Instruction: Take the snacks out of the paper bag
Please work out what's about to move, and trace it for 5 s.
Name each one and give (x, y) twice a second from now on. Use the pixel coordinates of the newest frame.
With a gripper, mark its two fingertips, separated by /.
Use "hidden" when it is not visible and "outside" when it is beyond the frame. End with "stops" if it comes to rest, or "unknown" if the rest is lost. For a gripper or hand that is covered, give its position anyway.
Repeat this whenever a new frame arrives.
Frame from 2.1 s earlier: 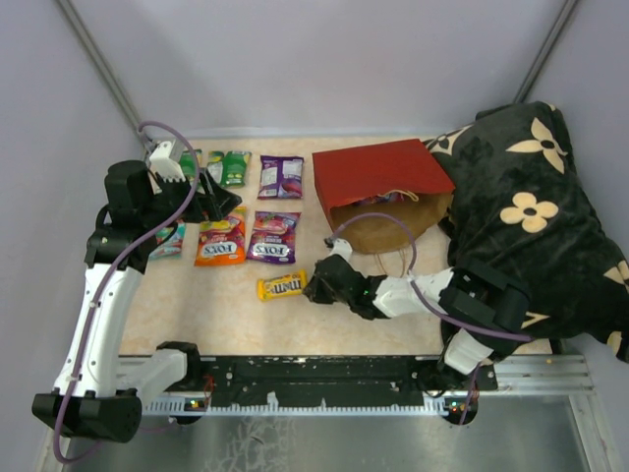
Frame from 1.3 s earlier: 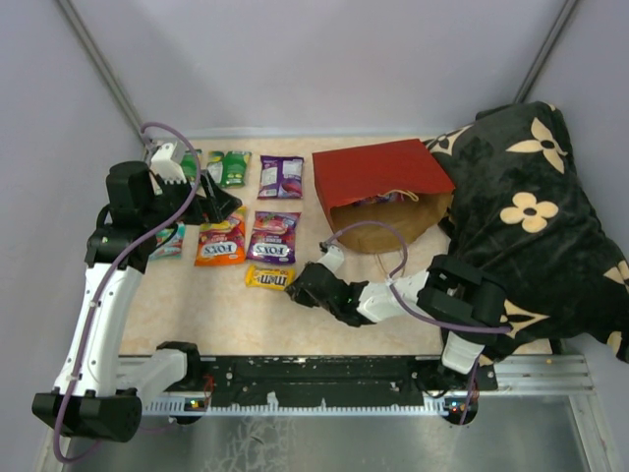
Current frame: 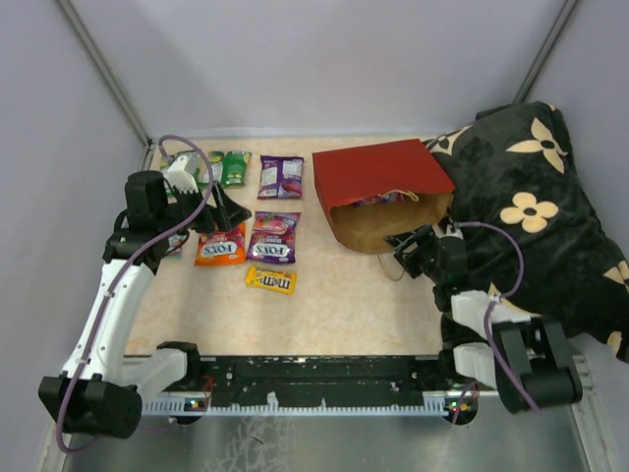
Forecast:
red paper bag: (381, 193) (381, 191) (378, 184) (375, 177) stops
purple Fox's berries packet: (377, 191) (377, 191) (376, 190) (373, 186) (377, 192) (375, 228) (365, 272) (360, 292) (359, 292) (353, 292) (343, 292)
robot's right gripper: (386, 237)/(396, 253) (384, 200)/(386, 217) (383, 189)/(382, 203) (379, 193)/(380, 193) (387, 196)/(387, 197) (404, 233)/(404, 233) (392, 276)/(392, 276) (351, 294)/(351, 294) (361, 276)/(393, 280) (367, 292)/(400, 291) (339, 299)/(372, 296)

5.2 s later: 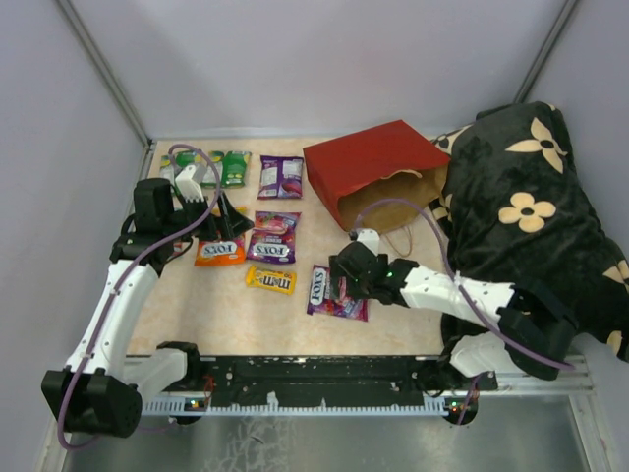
red paper bag: (376, 177) (376, 177) (376, 177) (372, 173) (365, 166) (362, 162) (358, 160) (354, 154) (357, 152) (364, 158) (370, 166)
blue snack packet: hidden hidden hidden hidden hidden hidden (367, 152) hidden hidden hidden (384, 224)
robot's right gripper: (333, 289)/(366, 287) (367, 240)/(388, 255) (373, 213)/(377, 230) (372, 174)/(371, 190) (363, 162)/(362, 177) (352, 188)/(352, 204) (336, 161)/(336, 179) (333, 145)/(336, 166) (334, 151)/(334, 151) (360, 169)/(360, 169) (373, 189)/(373, 190)

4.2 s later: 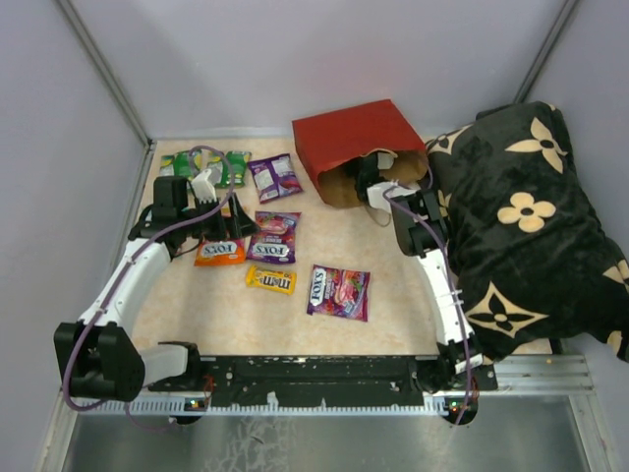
red paper bag: (360, 152) (366, 161) (371, 168) (371, 169) (371, 169) (370, 169) (370, 169) (369, 169) (371, 170) (378, 164) (356, 156)
blue snack packet: hidden hidden (387, 226) (429, 272) (429, 275) stops
robot's left gripper: (236, 230)/(259, 228) (234, 229)/(257, 228) (232, 225)/(256, 225) (231, 224)/(255, 224) (271, 224)/(299, 237) (363, 180)/(386, 208) (400, 165)/(416, 194) (402, 184)/(402, 184) (401, 154)/(401, 154) (372, 87)/(372, 87) (360, 85)/(360, 85)
robot's right gripper: (340, 152)/(340, 152) (362, 164)/(362, 164) (392, 202)/(392, 202) (415, 219)/(434, 244) (413, 187)/(438, 211) (458, 188)/(479, 217) (468, 193)/(481, 223) (457, 199)/(465, 227) (457, 199)/(465, 227) (445, 204)/(460, 228) (428, 194)/(445, 215)

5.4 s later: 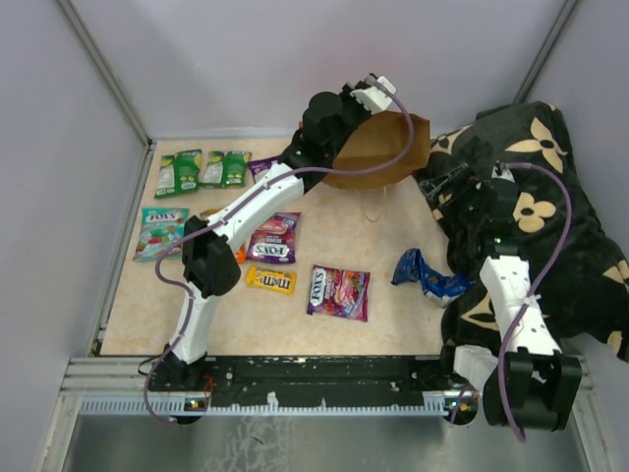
red paper bag: (365, 150) (367, 155) (367, 157) (367, 157) (363, 158) (355, 154) (347, 144) (355, 147) (361, 149) stops
robot's left gripper: (362, 86)/(362, 86) (363, 86)/(363, 86) (363, 86)/(363, 86) (363, 87)/(363, 87) (362, 85)/(367, 91) (342, 77)/(370, 106) (235, 78)/(279, 104) (243, 141)/(279, 158) (265, 166)/(296, 182) (272, 185)/(300, 202) (275, 171)/(299, 187)
robot's right gripper: (421, 184)/(439, 205) (399, 187)/(415, 203) (379, 197)/(391, 208) (373, 188)/(383, 197) (375, 192)/(377, 194) (374, 180)/(376, 182) (374, 164)/(375, 166) (376, 161)/(377, 165) (368, 144)/(375, 165) (389, 137)/(410, 156) (415, 183)/(446, 188)

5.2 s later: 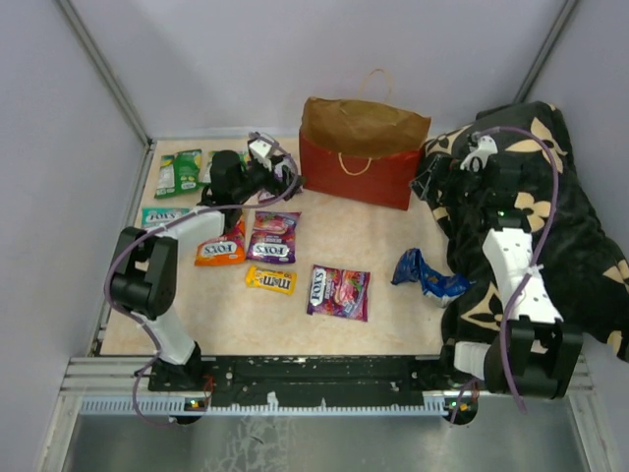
red paper bag: (362, 150) (362, 150) (358, 144) (352, 132) stops
robot's left gripper: (284, 160)/(306, 178) (295, 144)/(315, 162) (295, 146)/(315, 163) (294, 143)/(314, 160) (282, 149)/(306, 164) (261, 196)/(285, 208) (263, 234)/(284, 242) (302, 259)/(324, 278) (370, 265)/(393, 290) (398, 265)/(418, 292) (403, 261)/(424, 284)
robot's right gripper: (411, 183)/(440, 187) (406, 181)/(432, 181) (399, 169)/(420, 164) (390, 145)/(409, 139) (397, 160)/(422, 160) (378, 202)/(408, 200) (383, 245)/(419, 247) (399, 251)/(438, 256) (444, 218)/(473, 240) (447, 225)/(474, 247) (444, 231)/(471, 252)

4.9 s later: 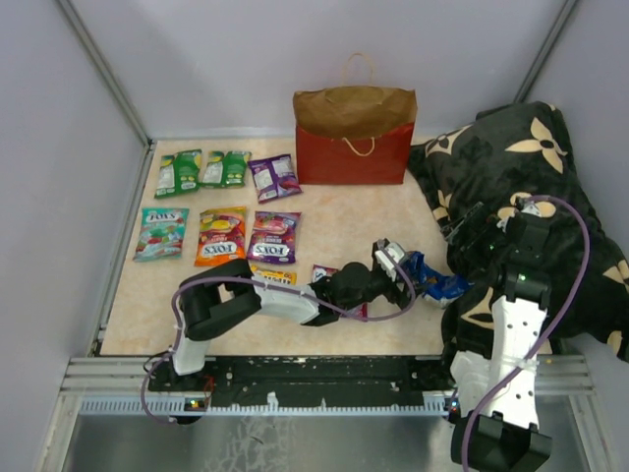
blue snack packet: (430, 278) (428, 273) (428, 271) (428, 270) (406, 265) (392, 262) (387, 262) (383, 263) (381, 263) (378, 261) (370, 250)
robot's left gripper: (405, 261)/(426, 285) (395, 261)/(404, 270) (401, 252)/(417, 269) (407, 256)/(407, 256) (376, 227)/(376, 227) (350, 222)/(350, 222) (341, 224)/(341, 224) (337, 224)/(337, 224) (336, 224)/(336, 224) (336, 224)/(336, 224) (324, 220)/(324, 220)
robot's right gripper: (444, 229)/(471, 251) (442, 239)/(469, 261) (443, 243)/(470, 264) (443, 244)/(470, 265) (439, 245)/(467, 265) (422, 250)/(446, 266) (415, 266)/(425, 276) (423, 265)/(428, 270) (421, 260)/(426, 265) (415, 268)/(416, 268) (426, 240)/(427, 240)

